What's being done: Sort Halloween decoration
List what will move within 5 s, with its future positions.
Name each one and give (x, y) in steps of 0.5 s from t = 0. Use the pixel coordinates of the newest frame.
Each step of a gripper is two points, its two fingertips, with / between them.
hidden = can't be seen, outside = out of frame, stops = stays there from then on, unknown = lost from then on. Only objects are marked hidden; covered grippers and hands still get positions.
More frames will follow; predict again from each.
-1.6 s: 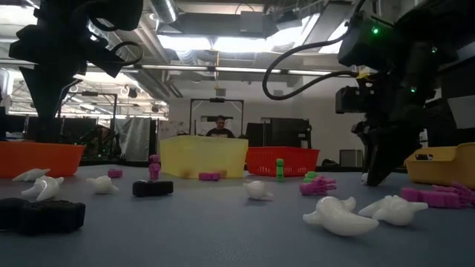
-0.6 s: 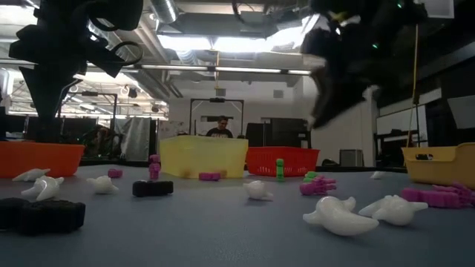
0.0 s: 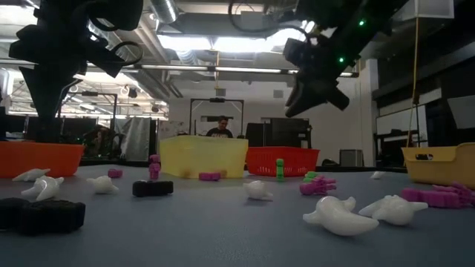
green skeleton figure: (280, 169) (280, 169) (280, 169) (280, 169) (280, 169) (280, 169) (280, 169) (280, 169) (280, 169) (268, 157) (245, 129)
robot's left gripper: (50, 120)/(46, 122) (50, 120)/(46, 122) (50, 120)/(46, 122) (50, 120)/(46, 122) (54, 121)/(51, 123) (56, 121)/(53, 124) (57, 122)/(54, 124) (58, 122)/(56, 124) (59, 122)/(56, 124) (80, 126)/(79, 126) (175, 100)/(177, 95)
robot's right gripper: (287, 112)/(285, 109) (288, 118)/(286, 113) (289, 120)/(285, 112) (287, 117)/(279, 113) (291, 107)/(277, 107) (283, 132)/(266, 127) (284, 165)/(269, 157) (283, 165)/(269, 157) (278, 162)/(273, 159) (277, 161)/(274, 159) (235, 107)/(234, 108)

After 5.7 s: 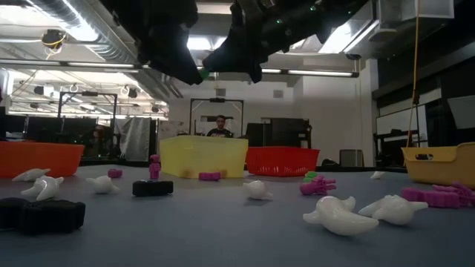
robot's left gripper: (196, 84)/(202, 82) (208, 72)/(213, 70) (208, 76)/(209, 75) (208, 76)/(208, 76) (167, 107)/(167, 107) (51, 120)/(50, 120) (50, 118)/(47, 120) (58, 120)/(56, 123) (64, 122)/(62, 124) (64, 122)/(62, 124) (68, 122)/(66, 125)
robot's right gripper: (205, 60)/(206, 63) (205, 60)/(206, 63) (205, 60)/(206, 63) (205, 59)/(206, 63) (219, 82)/(223, 91) (284, 132)/(285, 137) (298, 137)/(298, 141) (354, 136)/(343, 141) (442, 140)/(416, 140) outside/(443, 168) outside/(440, 195)

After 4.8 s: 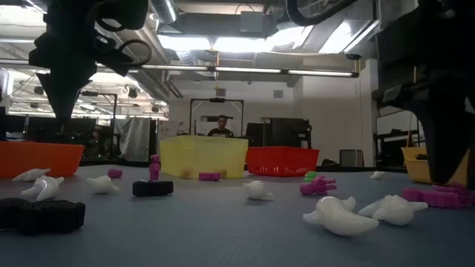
purple skeleton figure: (456, 194) (456, 194) (459, 195) (401, 188) (401, 188) (401, 188) (401, 188) (401, 188) (404, 188) (400, 188) (355, 158)
robot's left gripper: (67, 122)/(65, 124) (68, 122)/(66, 125) (69, 123)/(68, 125) (79, 124)/(78, 126) (100, 126)/(101, 126) (101, 126)/(102, 125) stops
robot's right gripper: (473, 188)/(438, 181) outside/(442, 199) (456, 201)/(452, 200) (324, 132)/(319, 131) (256, 106)/(256, 106) (330, 117)/(328, 118) (407, 148)/(382, 153) (412, 181)/(388, 181) (418, 180)/(392, 181) (409, 200)/(389, 198) (348, 157)/(345, 157)

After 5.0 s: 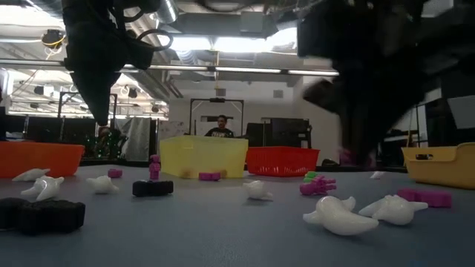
purple skeleton figure: (355, 158) (247, 105) (217, 99) hidden hidden hidden hidden hidden hidden hidden hidden
robot's left gripper: (104, 125)/(105, 125) (106, 125)/(108, 125) (124, 122)/(126, 121) (138, 91)/(136, 82) (137, 117)/(121, 107) (121, 171)/(93, 177) (118, 187)/(94, 197) (108, 192)/(91, 199) (104, 193)/(94, 197) (105, 192)/(97, 196) (108, 188)/(100, 191)
robot's right gripper: (348, 157)/(345, 157) (240, 100)/(238, 99) (217, 95)/(216, 93) (225, 101)/(224, 97) (282, 63)/(274, 64) (326, 38)/(311, 43) (335, 30)/(317, 36) stops

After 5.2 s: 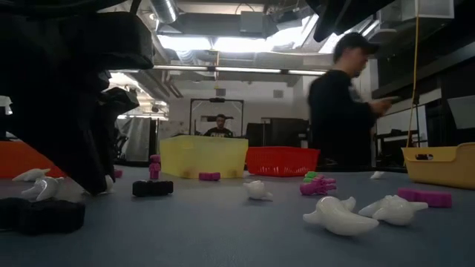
white ghost figure: (100, 185) (111, 176) (121, 167) (168, 151) (265, 89) (284, 79) hidden hidden hidden hidden hidden
robot's left gripper: (109, 187)/(101, 190) (138, 160)/(134, 160) (140, 160)/(136, 160) (179, 146)/(178, 146) (282, 75)/(284, 72) (291, 67)/(293, 65) (274, 97)/(276, 96) (270, 105)/(275, 104) stops
robot's right gripper: (334, 30)/(317, 37) (334, 30)/(317, 37) (335, 30)/(318, 37) (349, 17)/(331, 25) outside outside outside/(359, 1) outside/(361, 3) (373, 16)/(360, 18) (357, 50)/(351, 54) (340, 74)/(327, 82)

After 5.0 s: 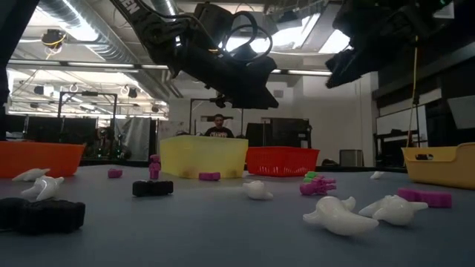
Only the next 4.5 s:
green skeleton figure: (312, 178) (312, 178) (312, 178) (312, 175) (307, 174) (298, 178) (294, 178) stops
white ghost figure: hidden hidden hidden hidden hidden (313, 177) (310, 177) (308, 177) (299, 159) (288, 135)
robot's left gripper: (270, 106)/(277, 103) (264, 93)/(271, 90) (249, 52)/(253, 44) (244, 48)/(248, 39) stops
robot's right gripper: (340, 74)/(327, 82) (331, 94)/(318, 95) (307, 148)/(293, 144) (316, 172)/(300, 168) (317, 188)/(303, 182) (317, 189)/(303, 182) (313, 187)/(305, 184) (311, 185)/(307, 184) (303, 162)/(300, 161) (290, 129)/(289, 126)

